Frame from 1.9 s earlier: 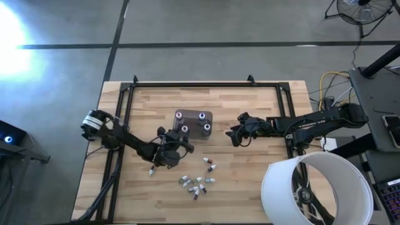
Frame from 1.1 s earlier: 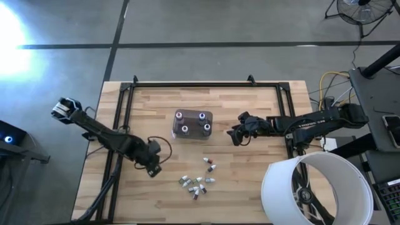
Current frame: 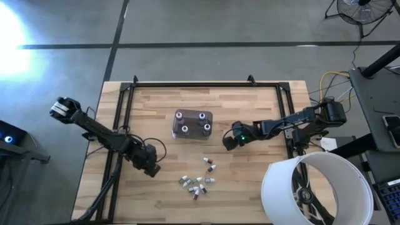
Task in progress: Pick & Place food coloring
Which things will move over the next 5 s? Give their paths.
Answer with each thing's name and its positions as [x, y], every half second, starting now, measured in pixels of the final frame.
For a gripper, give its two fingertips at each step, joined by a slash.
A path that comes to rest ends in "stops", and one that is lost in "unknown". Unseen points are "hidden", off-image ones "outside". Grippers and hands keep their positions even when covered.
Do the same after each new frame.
robot's left gripper: [148, 170]/[152, 173] [152, 171]/[156, 174] [157, 168]/[157, 169] [181, 121]/[182, 121] [187, 114]/[191, 117] [166, 125]/[169, 129] [174, 126]/[177, 129] [168, 126]/[172, 129] [170, 130]/[175, 132] [161, 134]/[165, 137] [162, 135]/[164, 137]
robot's right gripper: [225, 145]/[230, 143] [225, 144]/[230, 142] [221, 141]/[227, 139] [222, 130]/[227, 127] [223, 130]/[227, 127] [227, 131]/[232, 128] [229, 132]/[234, 129] [229, 131]/[235, 128] [230, 129]/[236, 127] stops

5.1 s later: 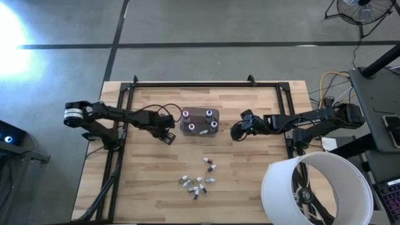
small white-capped food coloring bottle: hidden hidden [201, 121] [202, 130] [202, 130] [202, 130] [202, 130] [202, 130] hidden hidden [203, 130]
small red food coloring bottle: [208, 161] [208, 161] [208, 161] [208, 161] [208, 161] [208, 161] hidden hidden hidden hidden [200, 119]
robot's left gripper: [163, 135]/[164, 136] [183, 116]/[183, 116] [194, 111]/[198, 115] [180, 132]/[182, 139] [173, 148]/[176, 155] [164, 140]/[166, 146] [158, 136]/[159, 142] [158, 136]/[159, 143] [158, 136]/[159, 142] [158, 136]/[158, 142] [160, 141]/[161, 147]
robot's right gripper: [231, 129]/[237, 126] [232, 129]/[238, 126] [231, 132]/[237, 129] [232, 145]/[235, 139] [222, 152]/[224, 144] [208, 158]/[212, 152] [205, 162]/[209, 155] [207, 158]/[208, 157] [198, 120]/[199, 119] [196, 125]/[203, 118] [211, 170]/[212, 160]

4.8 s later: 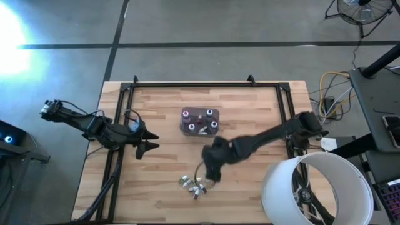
small gray food coloring bottle: [210, 180] [210, 180] [210, 180] [210, 180] [210, 180] hidden hidden hidden hidden hidden [201, 127]
robot's left gripper: [159, 138]/[160, 144] [161, 143]/[162, 150] [161, 143]/[162, 149] [161, 143]/[162, 149] [160, 143]/[162, 149] [160, 146]/[161, 152] [161, 152]/[163, 157] stops
robot's right gripper: [206, 164]/[209, 154] [215, 171]/[213, 161] [215, 170]/[213, 164] [206, 162]/[206, 162] [204, 119]/[204, 119] [201, 134]/[206, 126] [210, 181]/[211, 171] [212, 185]/[212, 175] [208, 161]/[208, 160] [205, 119]/[207, 116] [209, 152]/[212, 142]

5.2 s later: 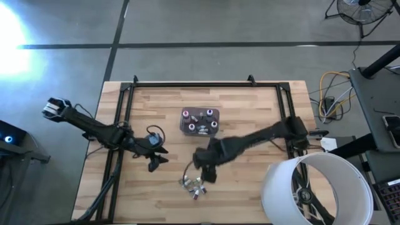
robot's right gripper: [206, 168]/[208, 158] [202, 179]/[202, 170] [200, 182]/[200, 174] [198, 176]/[198, 174] [201, 174]/[201, 174] [207, 176]/[206, 171] [208, 184]/[207, 175] [207, 187]/[207, 178] stops

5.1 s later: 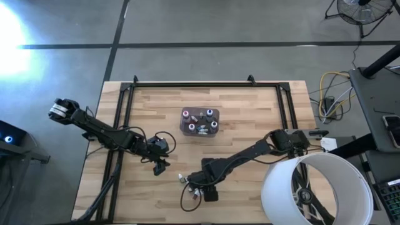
robot's right gripper: [207, 188]/[206, 178] [207, 188]/[206, 178] [207, 188]/[206, 179] [206, 188]/[206, 179] [207, 186]/[206, 179] [207, 183]/[207, 180] [207, 180]/[207, 179] [204, 180]/[203, 171] [202, 178]/[198, 170] [203, 179]/[198, 170] [202, 183]/[197, 175]

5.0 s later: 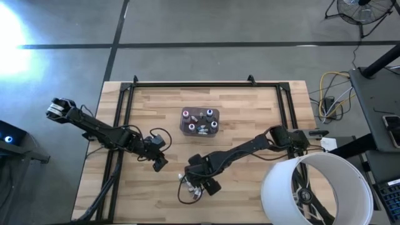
robot's left gripper: [165, 156]/[168, 162] [165, 156]/[168, 162] [165, 156]/[168, 162] [165, 156]/[168, 162] [165, 156]/[168, 162] [165, 156]/[168, 162] [165, 156]/[168, 162] [165, 156]/[168, 162] [173, 166]/[171, 174] [183, 175]/[178, 182] [183, 174]/[179, 180]
robot's right gripper: [202, 183]/[197, 175] [201, 183]/[196, 174] [201, 182]/[196, 173] [200, 181]/[196, 173] [200, 180]/[197, 173] [197, 171]/[197, 169] [189, 125]/[190, 123] [199, 119]/[204, 113] [208, 165]/[210, 156] [217, 180]/[218, 170] [217, 182]/[218, 172]

